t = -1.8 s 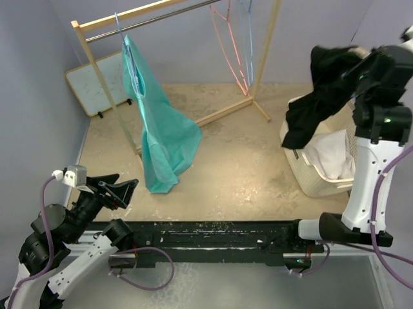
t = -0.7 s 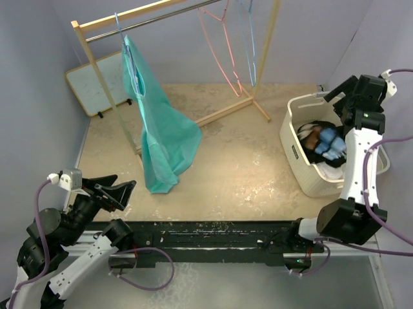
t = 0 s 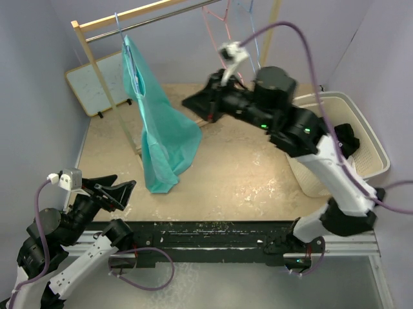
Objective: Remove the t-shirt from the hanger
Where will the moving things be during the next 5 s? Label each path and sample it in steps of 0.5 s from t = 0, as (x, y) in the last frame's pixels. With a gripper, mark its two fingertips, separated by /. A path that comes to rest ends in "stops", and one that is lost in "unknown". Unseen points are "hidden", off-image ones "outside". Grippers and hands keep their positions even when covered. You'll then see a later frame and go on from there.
teal t-shirt: (161, 129) (161, 129) (161, 129) (163, 126) (170, 121) (180, 121) (201, 128) (220, 180) (216, 198) (213, 198) (203, 196)
blue wire hanger: (131, 61) (131, 61) (131, 61) (136, 62) (146, 61) (160, 62) (179, 69) (195, 139) (198, 169) (202, 167) (186, 159)
robot's left gripper: (117, 173)/(134, 179) (116, 174)/(133, 179) (116, 174)/(133, 178) (115, 174)/(133, 178) (117, 174)/(136, 180) (117, 174)/(136, 181) (123, 172)/(141, 183) (148, 142)/(166, 166) (181, 149)/(189, 169) (185, 170)/(185, 170) (166, 167)/(166, 167)
robot's right gripper: (183, 100)/(186, 98) (143, 105)/(164, 93) (134, 111)/(150, 101) (152, 100)/(155, 98) (162, 90)/(162, 90) (187, 72)/(187, 72) (201, 96)/(201, 96) (235, 166)/(235, 166) (242, 182)/(242, 182) (248, 186)/(251, 178) (257, 191)/(260, 185)

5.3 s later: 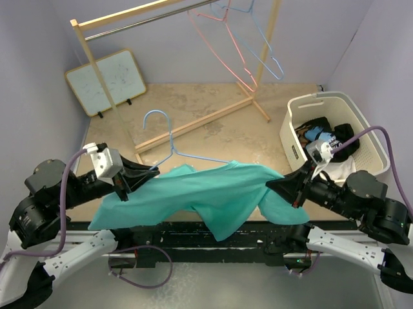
teal t-shirt: (201, 196) (196, 200) (182, 206) (176, 211) (180, 210) (193, 198) (197, 194) stops
blue wire hanger: (178, 158) (178, 155) (192, 158) (205, 168) (212, 168) (241, 150) (235, 139) (221, 74) (216, 45) (213, 45) (209, 47)
robot's left gripper: (159, 167)/(159, 167) (148, 168)/(148, 168) (168, 161)/(168, 161) (182, 172)/(182, 172) (183, 170)/(183, 170) (174, 137)/(188, 160) (142, 155)/(160, 170) (133, 168)/(151, 177) (124, 169)/(142, 176) stops
robot's right gripper: (266, 180)/(266, 180) (294, 178)/(294, 178) (258, 179)/(266, 173) (253, 178)/(259, 167) (241, 183)/(241, 182) (264, 169)/(264, 169) (250, 169)/(250, 169) (236, 92)/(236, 92) (229, 57)/(229, 57) (211, 60)/(211, 60) (212, 108)/(232, 102)

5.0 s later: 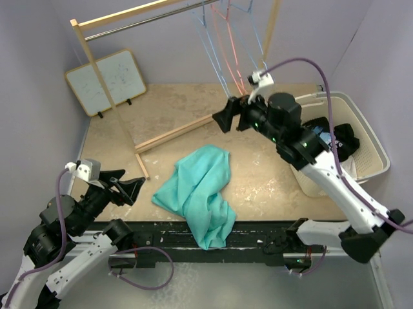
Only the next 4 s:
teal t-shirt: (197, 194) (197, 194) (197, 195) (234, 155) (291, 132) (326, 121) (335, 126) (333, 142) (333, 143)
blue wire hanger: (209, 48) (196, 51) (206, 50) (205, 50) (204, 50) (207, 49) (205, 50) (210, 49) (208, 49)
robot's right gripper: (213, 115)/(234, 108) (199, 209)/(215, 197) (189, 204)/(195, 202) (251, 134)/(251, 134) (344, 78)/(344, 78) (352, 109)/(352, 109) (371, 108)/(371, 108) (344, 102)/(354, 124) (306, 89)/(319, 99)

